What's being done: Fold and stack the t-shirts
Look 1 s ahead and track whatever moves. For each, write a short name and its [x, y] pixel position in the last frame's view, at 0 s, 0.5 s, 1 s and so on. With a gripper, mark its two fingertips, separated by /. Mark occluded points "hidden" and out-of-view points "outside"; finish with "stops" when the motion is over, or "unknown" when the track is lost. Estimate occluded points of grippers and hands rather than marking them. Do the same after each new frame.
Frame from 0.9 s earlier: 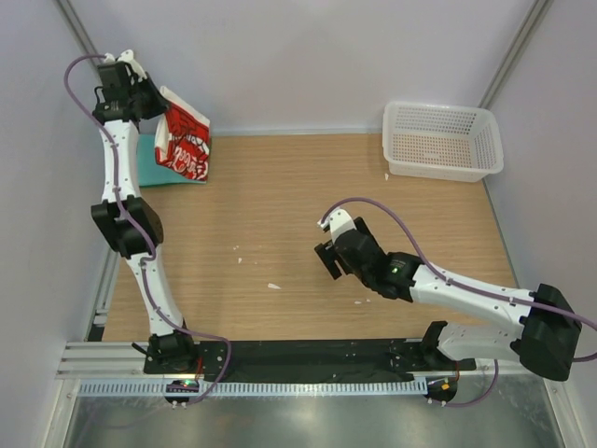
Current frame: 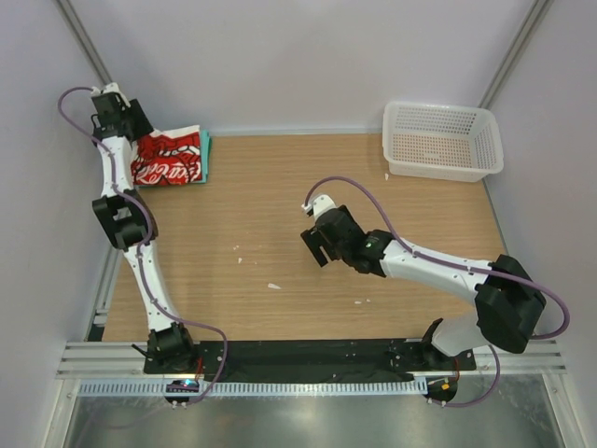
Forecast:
robot's left gripper: [138, 133]/[153, 126] [127, 112]/[153, 106] [221, 159]/[243, 156]
robot's right gripper: [319, 249]/[342, 233] [319, 246]/[346, 233] [332, 250]/[361, 246]

